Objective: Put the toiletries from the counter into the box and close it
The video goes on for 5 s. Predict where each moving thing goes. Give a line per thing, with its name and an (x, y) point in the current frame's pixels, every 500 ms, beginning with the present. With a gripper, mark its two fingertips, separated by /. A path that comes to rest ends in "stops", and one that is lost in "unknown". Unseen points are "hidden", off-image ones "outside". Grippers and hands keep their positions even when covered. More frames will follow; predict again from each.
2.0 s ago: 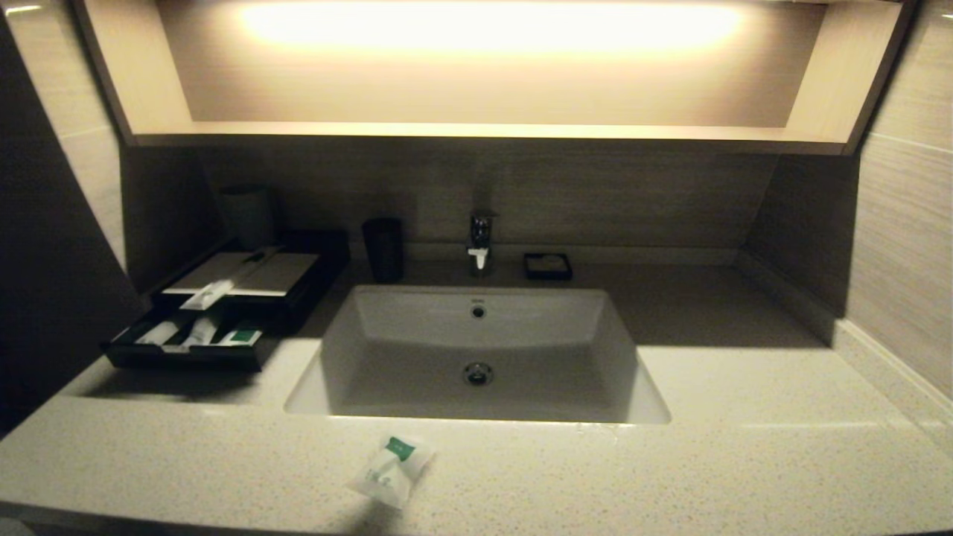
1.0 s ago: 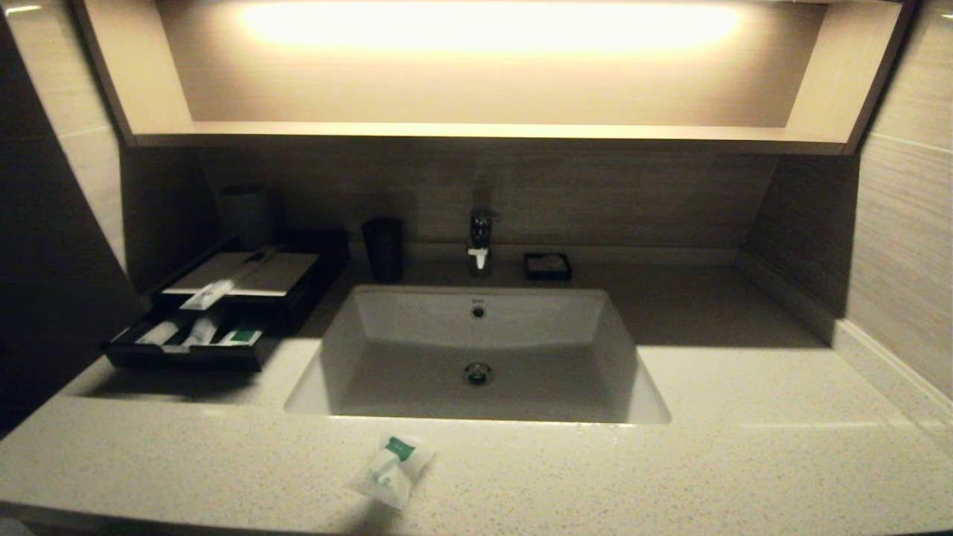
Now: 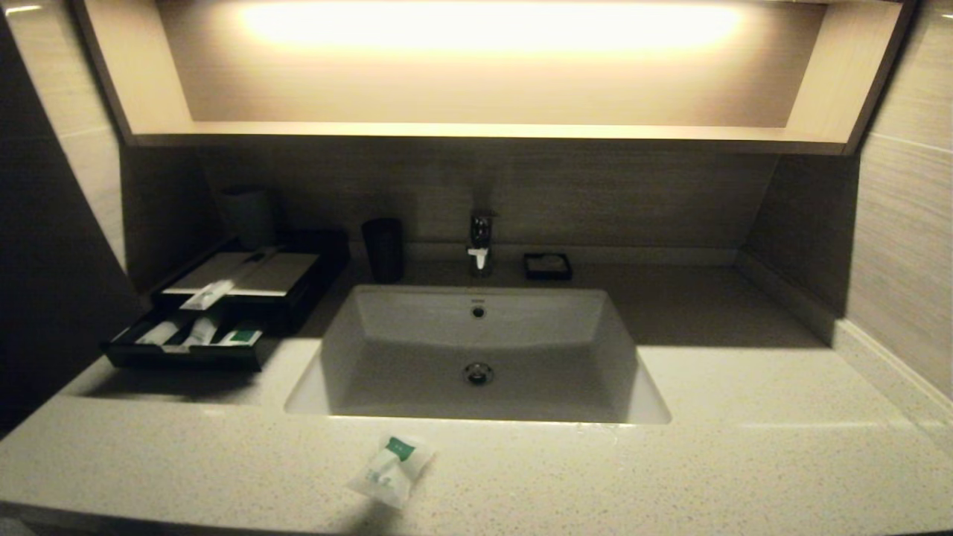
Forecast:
robot's left gripper: outside outside outside outside outside outside outside outside (25, 249)/(28, 249) (144, 251)/(146, 252) (183, 257)/(186, 257)

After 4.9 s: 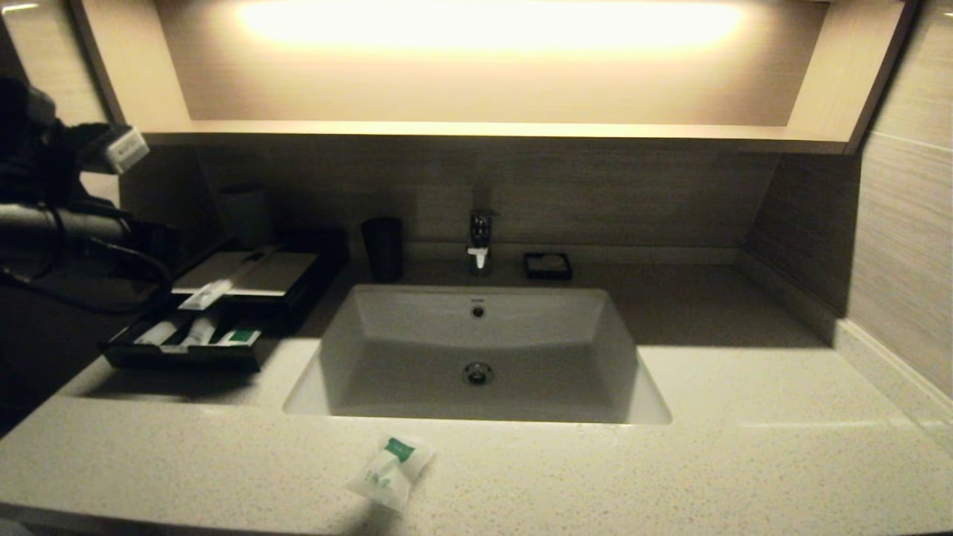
robot's left gripper: (180, 256)/(183, 256) (202, 263)/(204, 264) (215, 267)/(216, 267) (208, 271)/(210, 271) (195, 283)/(197, 283) (208, 288)/(210, 289) (218, 268)/(220, 269) (198, 253)/(200, 253) (186, 242)/(188, 243) (191, 256)/(193, 256) (188, 261)/(204, 267)

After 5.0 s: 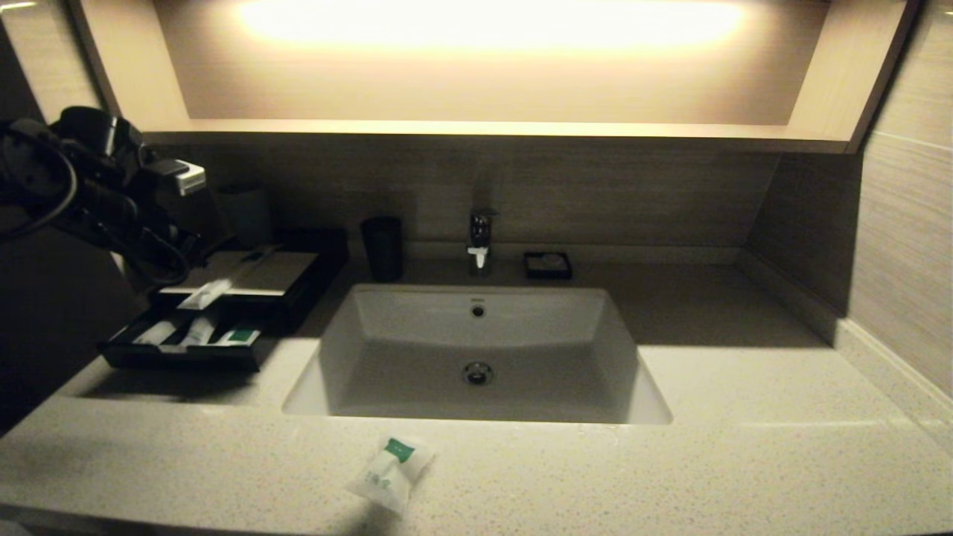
robot's left gripper: (188, 261)/(204, 267) (182, 265)/(226, 280) (187, 272)/(241, 288) (190, 270)/(249, 282) (192, 275)/(252, 284) (190, 278)/(250, 285) (192, 276)/(252, 281) (193, 276)/(253, 279) (193, 281)/(253, 283) (195, 281)/(254, 283) (211, 282)/(236, 283)

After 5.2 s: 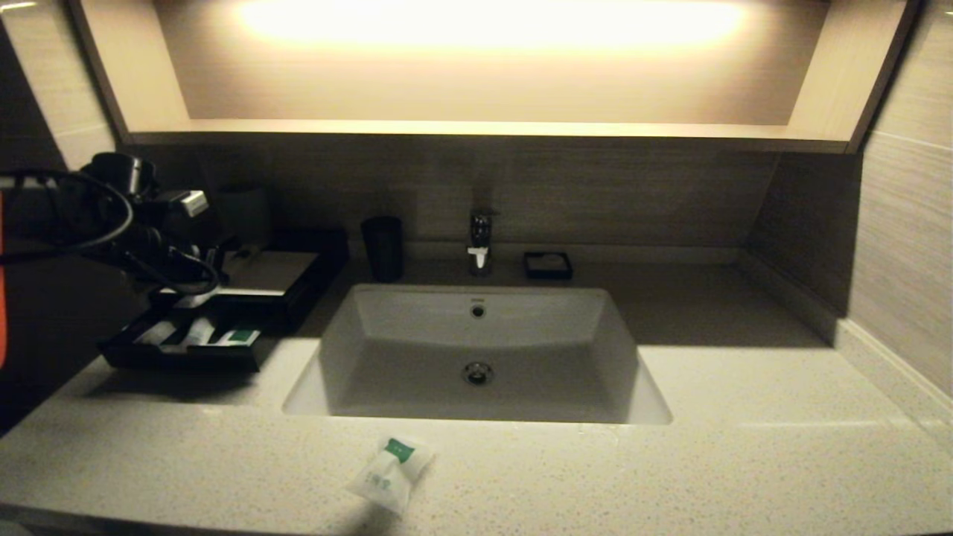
long white toiletry packet: (217, 277) (209, 270) (188, 256) (161, 261) (119, 292) (96, 317) (99, 331) (112, 339) (121, 337) (137, 334) (144, 332)
robot's left gripper: (222, 282)/(224, 282) (218, 275)/(220, 275) (191, 257)/(193, 257) (160, 266)/(162, 266) (113, 299)/(115, 299) (89, 328)/(92, 329) (95, 338)/(98, 338) (109, 344)/(112, 344) (122, 343)/(124, 343) (140, 337)/(143, 337) (151, 333)/(153, 333)

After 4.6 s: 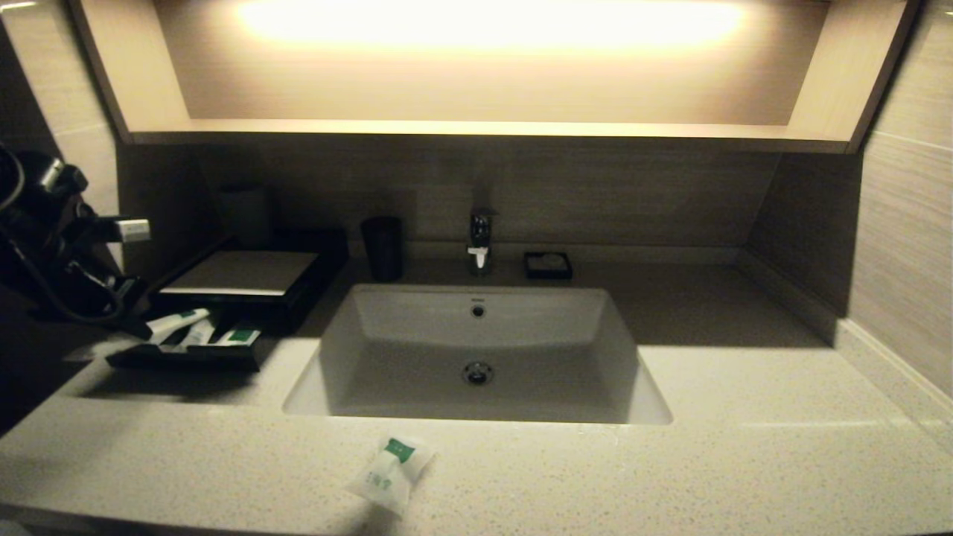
long white toiletry packet: (140, 333) (146, 332) (149, 331) (152, 330) (156, 329) (169, 329) (181, 328) (187, 328) (191, 329) stops
robot's left gripper: (143, 339)/(145, 339) (152, 332)/(155, 332) (159, 331)/(161, 331) (164, 330)/(166, 330) (170, 327)/(172, 327) (185, 326)/(187, 326) (196, 325)/(198, 325) (200, 323)/(202, 323) (204, 320)/(206, 320) (206, 320)/(208, 320) (211, 315)/(214, 315)

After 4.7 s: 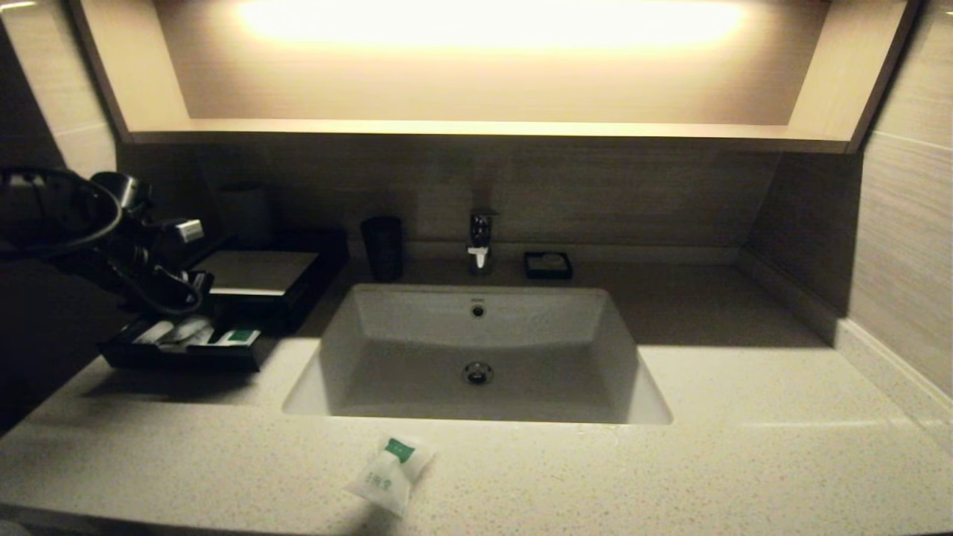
long white toiletry packet: (194, 329) (198, 329) (203, 329) (209, 328) (214, 328) (216, 328) (216, 328) (216, 328) (216, 328) (216, 328) hidden
robot's left gripper: (210, 317)/(212, 317) (212, 315)/(214, 315) (202, 316)/(222, 315) (179, 312)/(228, 312) (158, 300)/(219, 299) (146, 277)/(192, 276) (170, 292)/(171, 292) (232, 361)/(234, 362) (242, 448)/(243, 449) (281, 461)/(282, 462) (322, 457)/(324, 458)

